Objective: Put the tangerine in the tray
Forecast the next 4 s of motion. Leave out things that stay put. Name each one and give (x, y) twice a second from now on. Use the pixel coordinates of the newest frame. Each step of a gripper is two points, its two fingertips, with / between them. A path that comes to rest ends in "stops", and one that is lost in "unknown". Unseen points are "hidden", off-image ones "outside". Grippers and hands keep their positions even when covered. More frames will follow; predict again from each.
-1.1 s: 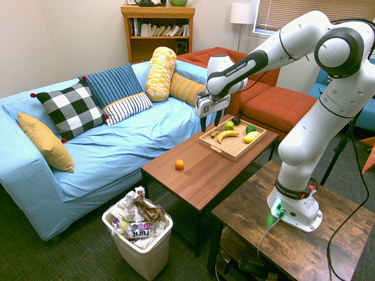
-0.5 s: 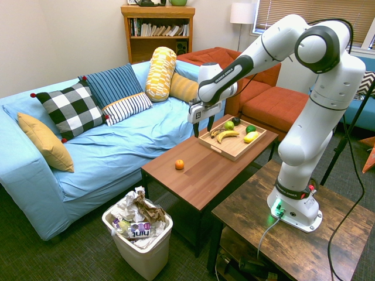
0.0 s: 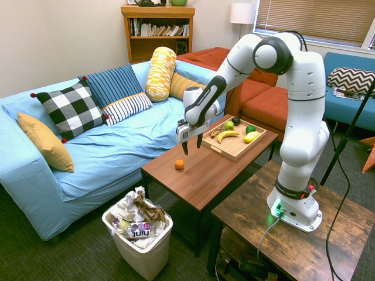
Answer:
orange tangerine: (179, 164) (179, 164) (179, 164) (179, 164) (179, 164) (186, 153) (209, 130) (227, 134) (233, 143)
robot gripper: (187, 155)/(198, 148) (178, 163)/(190, 157) (174, 169)/(186, 162) (174, 168)/(185, 163) (175, 167)/(183, 163) (182, 156)/(189, 153) (205, 132)/(212, 129) (223, 136)/(231, 134) (229, 145)/(237, 143)

